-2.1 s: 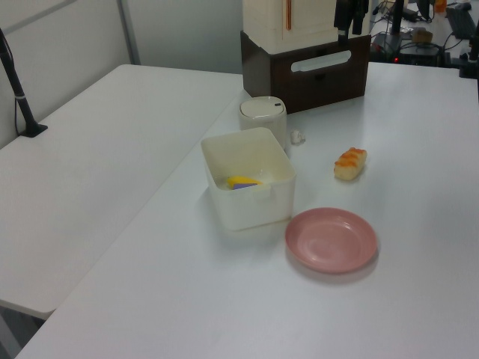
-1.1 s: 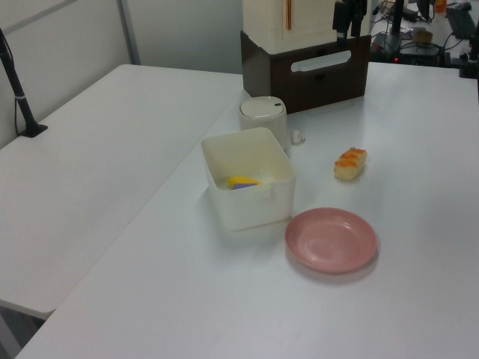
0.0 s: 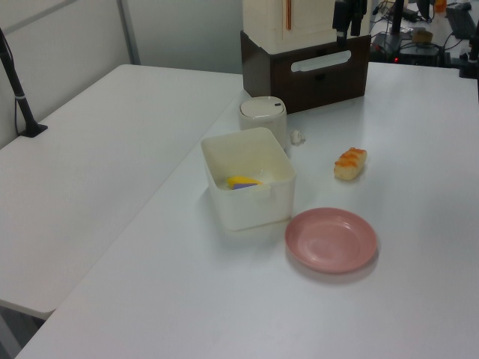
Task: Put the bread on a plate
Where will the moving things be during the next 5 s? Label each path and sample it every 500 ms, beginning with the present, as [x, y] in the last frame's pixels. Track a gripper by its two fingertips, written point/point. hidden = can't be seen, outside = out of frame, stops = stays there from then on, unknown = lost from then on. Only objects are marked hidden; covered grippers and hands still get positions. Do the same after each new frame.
bread roll with orange topping: [350, 164] [350, 164] [350, 164] [350, 164] [350, 164] [350, 164] [350, 164] [350, 164] [350, 164] [349, 162] [345, 134]
gripper: [355, 37]/[342, 48] [353, 39]/[340, 50] [352, 39]/[341, 51] [345, 56]/[335, 69] [334, 103]/[325, 123] [350, 121]/[349, 146] [352, 120]/[369, 141] [352, 129]/[374, 147] [349, 151]/[369, 169] [354, 156]/[360, 161] [349, 135]/[352, 137]

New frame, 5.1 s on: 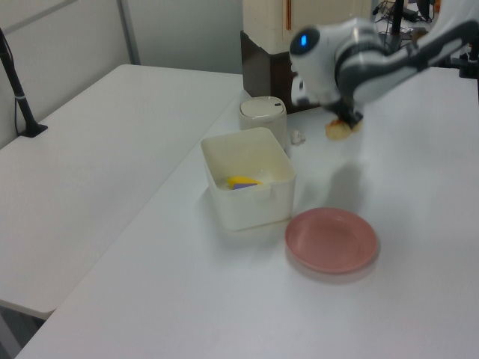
bread roll with orange topping: [344, 126] [346, 107] [341, 119] [338, 146] [329, 184] [323, 213] [318, 237] stops
gripper: [350, 123]/[353, 125] [353, 110]/[355, 112] [347, 114]/[347, 116] [348, 153]/[348, 156] [340, 192]/[339, 195] [334, 211]/[331, 219] [343, 205]/[340, 231] [336, 170]/[339, 197] [342, 135]/[352, 157] [344, 72]/[347, 90] [344, 44]/[337, 60]

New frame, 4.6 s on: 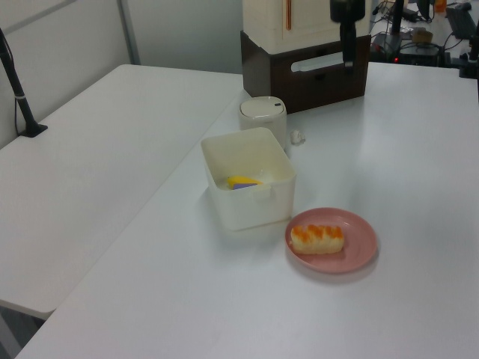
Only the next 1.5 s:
gripper: [348, 57]/[349, 73] [343, 40]/[333, 55] [345, 38]/[333, 51] [350, 41]/[338, 54]

